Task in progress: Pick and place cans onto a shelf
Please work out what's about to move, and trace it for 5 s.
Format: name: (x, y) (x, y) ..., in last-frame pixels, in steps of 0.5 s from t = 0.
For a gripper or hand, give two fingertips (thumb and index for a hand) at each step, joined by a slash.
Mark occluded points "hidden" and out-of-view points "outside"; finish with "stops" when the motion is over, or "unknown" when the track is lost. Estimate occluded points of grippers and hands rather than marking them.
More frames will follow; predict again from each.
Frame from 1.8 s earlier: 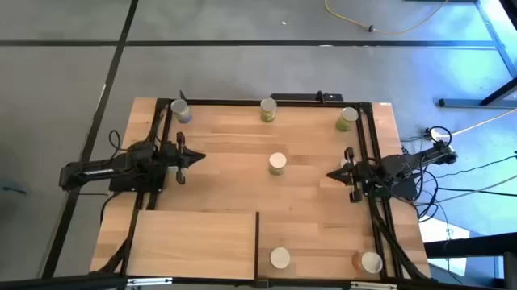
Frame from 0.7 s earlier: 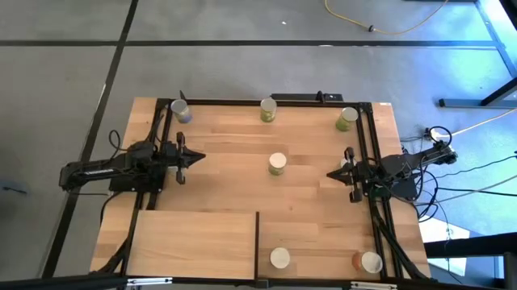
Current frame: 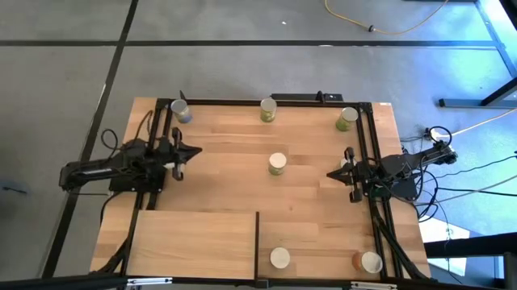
can with yellow and teal label: (172, 164) (172, 164) (172, 164) (172, 164) (172, 164) (172, 164) (172, 164) (171, 163) (171, 162) (182, 163) (196, 164)
hand on the left: outside outside outside outside outside outside (22, 43)/(21, 51) (59, 53)/(57, 59) (105, 64)/(102, 70) (158, 70)/(153, 77) (213, 76)/(207, 84)
robot's left gripper: (202, 149)/(202, 149) (196, 132)/(196, 132) (182, 116)/(182, 116) (166, 132)/(167, 133) (167, 148)/(170, 149) (176, 161)/(179, 163) (175, 165)/(178, 166) (174, 164)/(177, 165) (174, 164)/(174, 164) (174, 158)/(174, 158) (188, 158)/(188, 158)
robot's right gripper: (327, 176)/(326, 175) (326, 176)/(326, 175) (327, 176)/(326, 175) (327, 175)/(326, 175) (330, 171)/(330, 170) (331, 170)/(331, 169) stops

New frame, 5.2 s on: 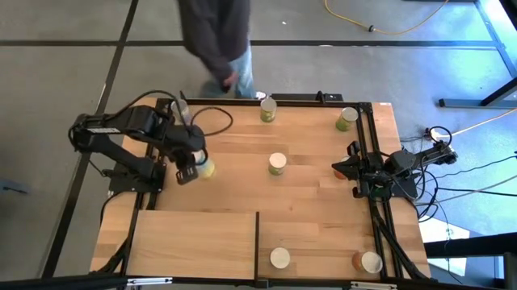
can with yellow and teal label: (202, 164) (191, 206) (184, 233) (181, 236) (178, 238) (177, 238) (176, 238) (176, 238) (169, 242) (155, 252) (144, 258)
hand on the left: (235, 78)/(228, 86) outside outside outside outside outside outside outside outside outside (351, 17)/(346, 20)
hand on the right: outside outside (380, 17)/(382, 23) outside outside outside outside outside outside outside (406, 34)/(409, 38)
robot's left gripper: (195, 166)/(195, 166) (182, 213)/(182, 213) (174, 239)/(174, 239) (172, 245)/(172, 245) (169, 247)/(168, 249) (184, 240)/(183, 242) (203, 220)/(203, 220) (189, 231)/(189, 231) (181, 236)/(181, 236) (165, 248)/(165, 248) (161, 256)/(161, 256)

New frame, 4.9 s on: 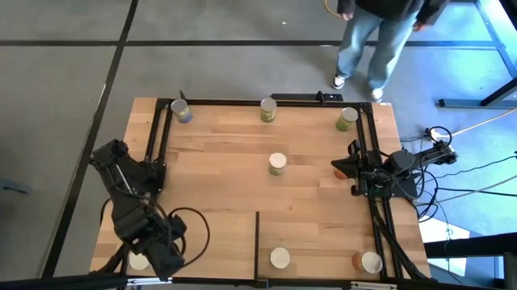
hand on the left: (351, 17)/(346, 20) outside (304, 24)/(298, 26) outside outside outside outside outside outside outside outside
hand on the right: (414, 27)/(418, 31) (373, 60)/(376, 63) (356, 76)/(360, 79) (326, 70)/(329, 73) (292, 59)/(295, 62) outside outside outside outside outside outside
robot's left gripper: (157, 255)/(157, 255) (188, 233)/(188, 233) (220, 178)/(220, 178) (204, 130)/(204, 130) (179, 114)/(180, 115) (173, 113)/(176, 113) (181, 115)/(184, 115) stops
robot's right gripper: (331, 163)/(331, 162) (332, 163)/(332, 163) (338, 159)/(338, 159) (345, 145)/(345, 145) (334, 137)/(334, 137) (323, 131)/(323, 131) (304, 137)/(304, 137) (289, 149)/(291, 146) (278, 153)/(280, 150) stops

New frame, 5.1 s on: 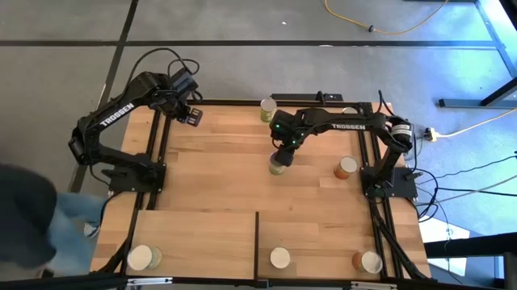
can with green label: (277, 164) (277, 162) (277, 161) (275, 156) (263, 159) (257, 171) (253, 182) (250, 174) (240, 159) (237, 150) (238, 143)
robot's left gripper: (183, 117)/(185, 118) (183, 117)/(185, 118) (184, 119)/(187, 120) (182, 122)/(184, 123) (175, 122)/(177, 124) (174, 123)/(176, 125) (173, 125)/(174, 126) (174, 126)/(176, 128) (192, 144)/(191, 147) (207, 150)/(205, 152) (217, 152)/(215, 154)
robot's right gripper: (282, 154)/(284, 150) (281, 155)/(281, 154) (280, 153)/(280, 153) (279, 147)/(279, 147) (269, 147)/(269, 147) (252, 168)/(252, 168) (259, 172)/(259, 172) (252, 164)/(252, 164) (241, 149)/(241, 149) (239, 144)/(239, 144) (241, 136)/(241, 136)

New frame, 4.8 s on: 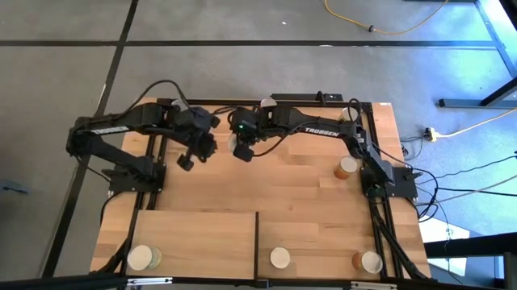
can with green label: (238, 143) (238, 143) (240, 140) hidden hidden hidden hidden hidden hidden (210, 148) (190, 171)
robot's left gripper: (216, 150)/(215, 152) (217, 150)/(215, 152) (227, 142)/(227, 144) (228, 131)/(229, 134) (231, 128)/(232, 130) (230, 126)/(231, 128) (229, 124)/(229, 124) (226, 128)/(226, 128) (219, 130)/(219, 130) (200, 138)/(200, 138) (179, 159)/(179, 159)
robot's right gripper: (241, 136)/(241, 136) (241, 136)/(241, 136) (244, 131)/(244, 131) (243, 129)/(243, 128) (239, 129)/(239, 129) (239, 129)/(239, 129) (236, 130)/(236, 130) (235, 131)/(236, 129) (241, 123)/(241, 121) (247, 120)/(248, 118) (250, 117)/(251, 116)

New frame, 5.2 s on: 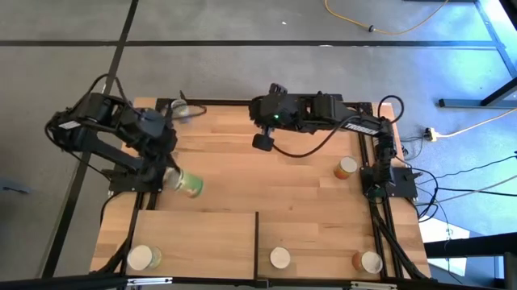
can with green label: (183, 182) (177, 202) (167, 223) (170, 225) (171, 227) (171, 227) (172, 227) (169, 226) (168, 226) (166, 226) (163, 228)
robot's left gripper: (176, 169)/(176, 169) (172, 190)/(172, 190) (165, 208)/(165, 208) (167, 212)/(167, 212) (168, 213)/(167, 215) (174, 211)/(173, 213) (182, 221)/(182, 221) (185, 226)/(185, 226) (182, 224)/(182, 224) (177, 221)/(177, 221) (174, 224)/(174, 224)
robot's right gripper: (252, 116)/(253, 114) (252, 120)/(252, 119) (253, 129)/(253, 127) stops

